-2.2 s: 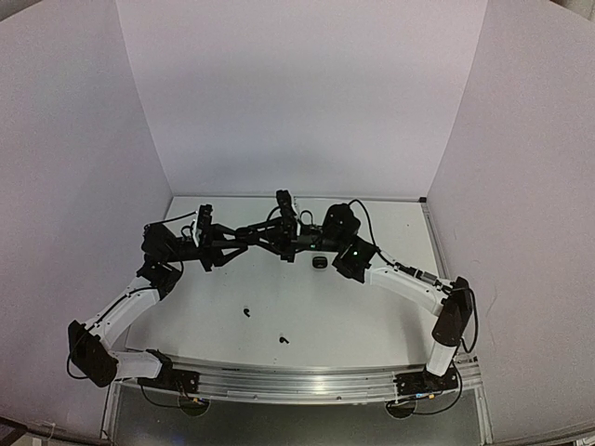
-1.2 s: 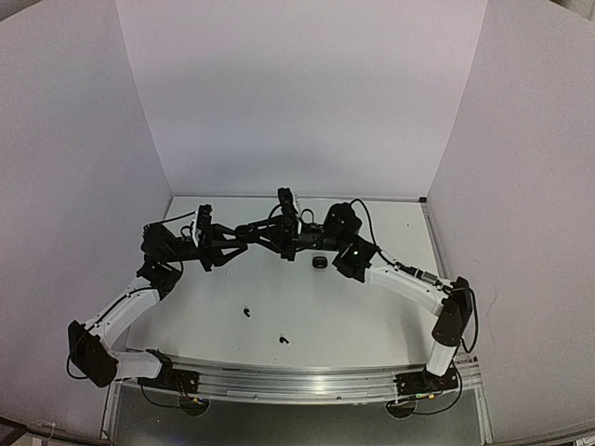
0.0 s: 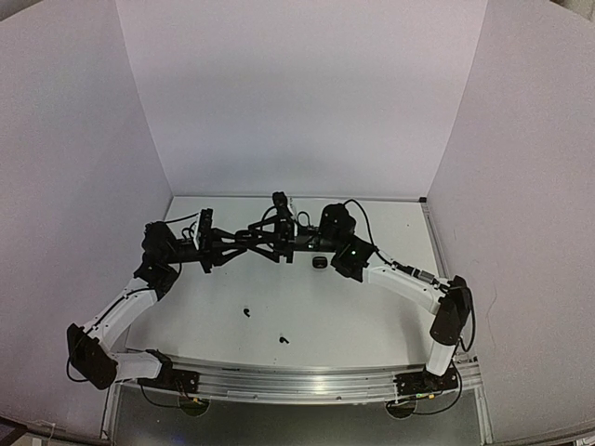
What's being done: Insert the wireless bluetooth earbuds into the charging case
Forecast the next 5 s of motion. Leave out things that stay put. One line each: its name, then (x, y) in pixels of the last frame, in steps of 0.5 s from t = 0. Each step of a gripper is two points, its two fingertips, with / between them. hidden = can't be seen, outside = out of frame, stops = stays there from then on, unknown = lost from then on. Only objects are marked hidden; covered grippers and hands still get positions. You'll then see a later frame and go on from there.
black charging case: (246, 238) (248, 246) (248, 251) (247, 251) (247, 249) (246, 248) (244, 249) (230, 248) (216, 247) (209, 247) (210, 247)
left gripper: (245, 239)/(247, 249) (245, 245)/(247, 256) (245, 249)/(247, 260) (245, 250)/(247, 260) (245, 250)/(247, 261) (244, 250)/(246, 261) (243, 252)/(245, 262) (228, 253)/(234, 262) (214, 252)/(221, 261) (208, 254)/(215, 261) (209, 254)/(216, 260)
right gripper: (247, 228)/(244, 244) (247, 233)/(246, 251) (247, 238)/(246, 256) (246, 238)/(246, 256) (248, 233)/(248, 250) (247, 231)/(249, 244) (241, 231)/(242, 234) (283, 250)/(284, 255) (274, 319)/(282, 331) (277, 332)/(284, 344) (279, 335)/(284, 343)

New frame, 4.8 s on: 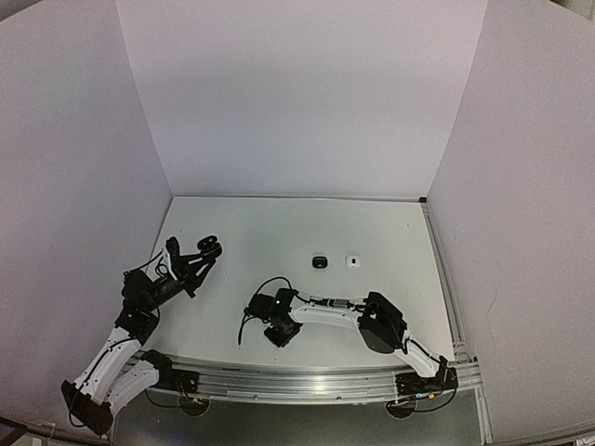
black earbud: (284, 340) (284, 340) (270, 313) (242, 256) hidden hidden hidden hidden hidden hidden hidden
right gripper: (278, 334)/(284, 344) (280, 337)/(284, 342) (268, 311)/(270, 315) (241, 253)/(241, 257) (220, 235)/(219, 238) (213, 243)/(212, 247) (214, 244)/(213, 248) (215, 244)/(214, 248) (215, 244)/(215, 248) (215, 244)/(213, 248) (227, 225)/(210, 243)

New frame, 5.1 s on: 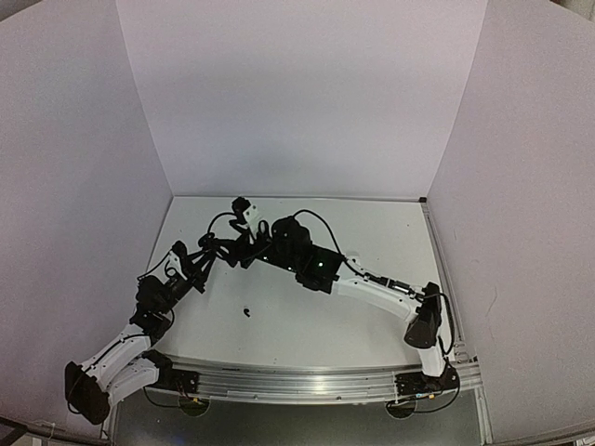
black charging case: (208, 242) (197, 242) (194, 242) (196, 242) (199, 244) (200, 244) (200, 244) (201, 245) (200, 242) stops
black earbud: (246, 312) (246, 312) hidden hidden hidden hidden hidden hidden hidden (208, 216) hidden
left gripper: (207, 249)/(216, 254) (196, 248)/(205, 252) (193, 248)/(203, 252) (195, 250)/(205, 254) (197, 251)/(206, 255) (198, 251)/(207, 255) (198, 251)/(207, 255) (199, 251)/(208, 256) (199, 248)/(208, 252) stops
right gripper: (229, 222)/(210, 242) (245, 253)/(243, 262) (237, 298)/(241, 314) (241, 305)/(245, 318) (242, 306)/(245, 318) (243, 308)/(245, 317) (244, 310)/(247, 315) (244, 310)/(247, 314) (232, 274)/(233, 278) (207, 217)/(206, 220) (201, 228)/(200, 232)

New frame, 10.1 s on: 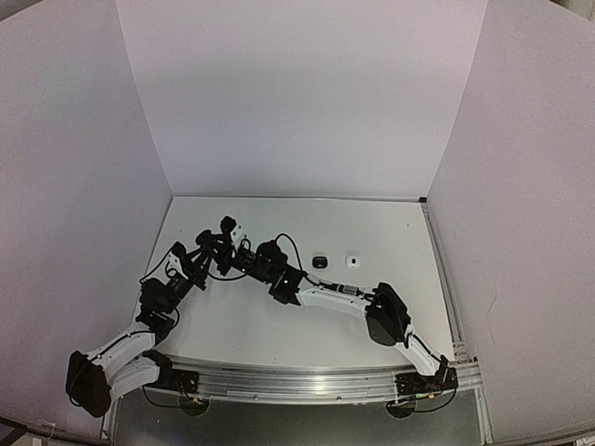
black charging case: (205, 240) (207, 240) (208, 241) (208, 241) (207, 241) (207, 240) (207, 239) (208, 240) (208, 240) (200, 239) (182, 243)
black earbud: hidden hidden hidden hidden hidden hidden hidden hidden hidden (204, 239) (187, 243)
black earbud: hidden hidden hidden hidden hidden hidden hidden hidden (230, 308) (214, 316) (214, 316)
left gripper: (205, 247)/(213, 251) (205, 247)/(214, 251) (206, 247)/(215, 252) (206, 248)/(215, 253) (206, 247)/(214, 252) (205, 246)/(213, 251) (205, 245)/(213, 250) (206, 246)/(214, 251) (206, 247)/(214, 251) (199, 245)/(208, 249) (181, 250)/(191, 252)
right gripper: (207, 236)/(201, 244) (209, 236)/(202, 244) (210, 236)/(203, 244) (210, 237)/(204, 244) (211, 238)/(204, 245) (210, 236)/(204, 245) (209, 235)/(203, 244) (208, 235)/(202, 243) (210, 234)/(204, 243) (223, 239)/(213, 249) (221, 280)/(223, 289)

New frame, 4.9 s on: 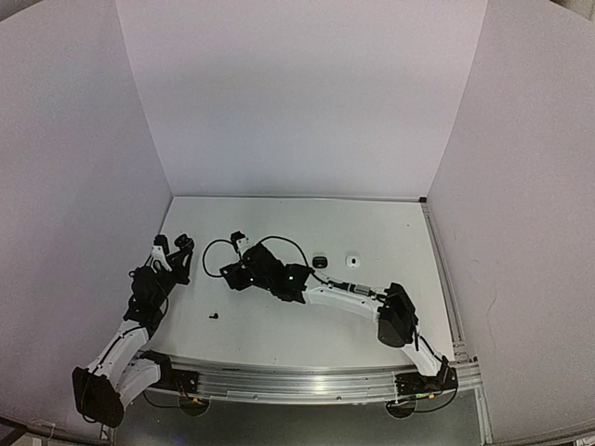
black charging case: (184, 243) (178, 243) (178, 243) (179, 243) (188, 245) (204, 259) (217, 276) (229, 294) (236, 303) stops
black earbud: (189, 243) (182, 243) (182, 243) (184, 243) (192, 245) (203, 252) hidden hidden hidden hidden hidden
left gripper: (183, 250)/(192, 253) (177, 250)/(186, 252) (177, 250)/(187, 252) (178, 249)/(188, 251) (185, 251)/(194, 255) (201, 263)/(208, 268) (214, 279)/(217, 285) (227, 294)/(227, 303) (233, 302)/(232, 312) stops
right gripper: (221, 269)/(226, 277) (218, 313)/(217, 323) (216, 313)/(214, 322) (215, 315)/(214, 319) (221, 302)/(220, 306) (230, 281)/(230, 285) (230, 287)/(231, 291) (230, 293)/(231, 297) (230, 297)/(231, 301) stops

